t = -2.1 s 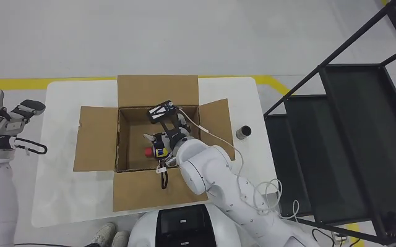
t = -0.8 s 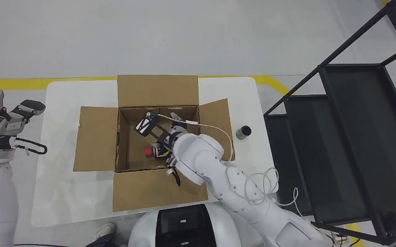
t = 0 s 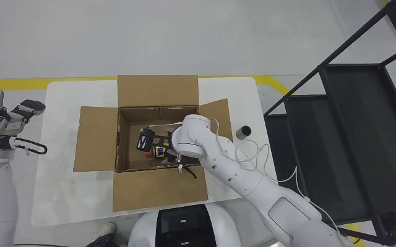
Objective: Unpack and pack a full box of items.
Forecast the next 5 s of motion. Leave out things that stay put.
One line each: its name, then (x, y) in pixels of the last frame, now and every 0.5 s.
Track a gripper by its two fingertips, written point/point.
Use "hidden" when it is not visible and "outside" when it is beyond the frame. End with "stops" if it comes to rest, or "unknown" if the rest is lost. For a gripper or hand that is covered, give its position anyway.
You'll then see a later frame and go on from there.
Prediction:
blue and yellow spray can with red cap: (169, 151) (169, 151) (169, 151) (168, 150) (165, 144) (168, 137) (169, 138) (169, 138) (186, 134) (228, 124) (269, 114)
robot's right gripper: (164, 165)/(172, 130) (169, 162)/(174, 129) (171, 163)/(175, 133) (170, 162)/(173, 137) (168, 153)/(171, 136) (168, 149)/(171, 130) (168, 149)/(171, 126) (168, 149)/(171, 127) (174, 134)/(181, 111) (261, 114)/(276, 100) (264, 117)/(279, 104)

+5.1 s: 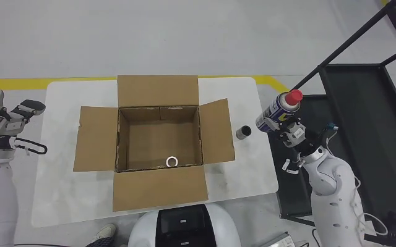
blue and yellow spray can with red cap: (278, 112) (276, 119) (271, 127) (267, 131) (264, 135) (264, 138) stops
robot's right gripper: (264, 117)/(279, 104) (271, 120)/(284, 112) (263, 128)/(278, 123) (257, 130)/(270, 126) (254, 134)/(268, 130) (252, 141)/(275, 132) (266, 141)/(293, 127) (239, 143)/(268, 111) (198, 156)/(215, 118) (195, 157)/(212, 119) (195, 157)/(212, 119)

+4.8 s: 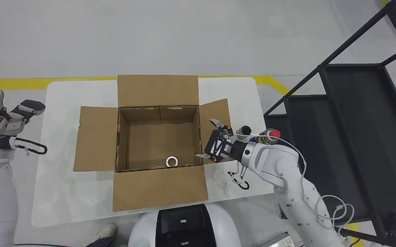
robot's right gripper: (195, 157)/(212, 119) (179, 164)/(186, 121) (166, 161)/(171, 124) (166, 161)/(171, 125) (166, 160)/(171, 125) (164, 162)/(166, 132) (163, 165)/(164, 141) (164, 161)/(165, 148) (164, 146)/(164, 146) (163, 141)/(163, 140) (160, 159)/(166, 126)

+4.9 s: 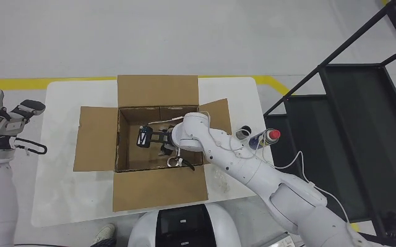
white tape roll: (173, 162) (173, 162) (173, 162) (173, 162) (173, 162) (173, 162) (172, 154) (170, 145) (169, 140) stops
robot's right gripper: (160, 157)/(165, 128) (160, 160)/(166, 125) (160, 160)/(166, 125) (161, 159)/(167, 125) (170, 162)/(172, 132) (172, 165)/(172, 137) (175, 154)/(175, 149) (171, 140)/(171, 140) (168, 134)/(168, 133) stops

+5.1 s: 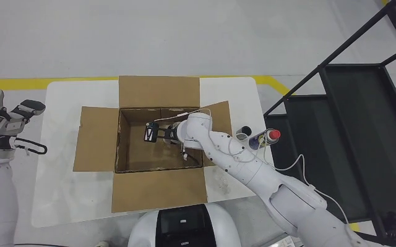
white tape roll: (169, 139) (171, 136) (210, 147) (219, 149) (239, 144) (262, 151) (265, 164) (260, 168) (254, 169) stops
robot's right gripper: (168, 134)/(168, 133) (169, 129)/(169, 128) (209, 140)/(209, 139) (220, 142)/(221, 141) (226, 137)/(227, 136) (272, 141)/(272, 140) (263, 162)/(264, 162) (260, 162)/(261, 162) (255, 166)/(256, 165) (250, 178)/(266, 154) (251, 183)/(266, 158)

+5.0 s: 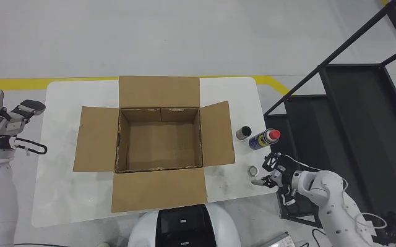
white tape roll: (252, 171) (252, 171) (252, 171) (254, 169) (250, 164) (228, 141) (191, 136) (173, 142) (164, 143) stops
robot's right gripper: (251, 183)/(266, 158) (249, 175)/(259, 162) (251, 172)/(260, 162) (255, 165)/(255, 165) (248, 163)/(248, 163) (236, 131)/(236, 130) (189, 129)/(189, 129) (172, 134)/(173, 131) (184, 151)/(194, 114) (254, 134)/(278, 103) (268, 137)/(297, 119)

